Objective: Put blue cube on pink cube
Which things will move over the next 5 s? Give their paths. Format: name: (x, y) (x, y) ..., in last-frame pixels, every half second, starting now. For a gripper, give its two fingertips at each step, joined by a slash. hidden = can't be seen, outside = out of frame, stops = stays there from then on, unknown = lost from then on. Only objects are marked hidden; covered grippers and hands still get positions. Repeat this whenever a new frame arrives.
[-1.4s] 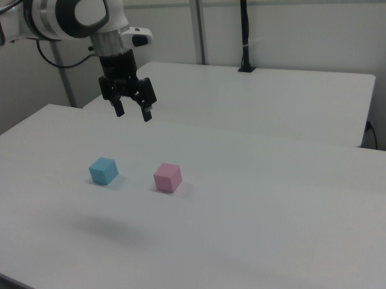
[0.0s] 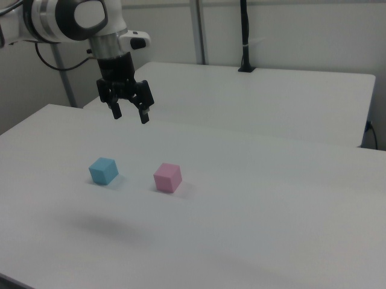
blue cube: (104, 171) (104, 171) (104, 171) (104, 171) (104, 171) (104, 171) (101, 162) (94, 139) (111, 130) (137, 135) (152, 148)
gripper: (146, 122)/(121, 118) (135, 126)/(110, 123) (101, 117)/(78, 113) (91, 123)/(70, 118) (109, 152)/(89, 148) (113, 165)/(93, 162) (112, 173)/(99, 172) (108, 145)/(95, 144) (110, 129)/(95, 128) (159, 135)/(142, 134) (173, 147)/(157, 145)

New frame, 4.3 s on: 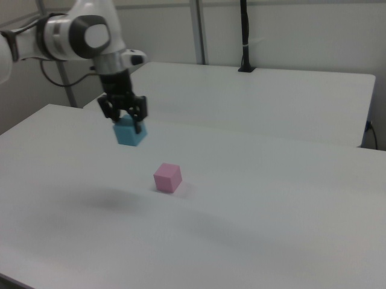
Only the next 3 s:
blue cube: (130, 130) (146, 143) (162, 156) (169, 162) stops
gripper: (139, 133)/(123, 132) (168, 139)/(152, 137) (175, 160)/(160, 158) (181, 167)/(160, 165) (180, 159)/(156, 156) (157, 127)/(132, 123) (125, 116)/(98, 112)

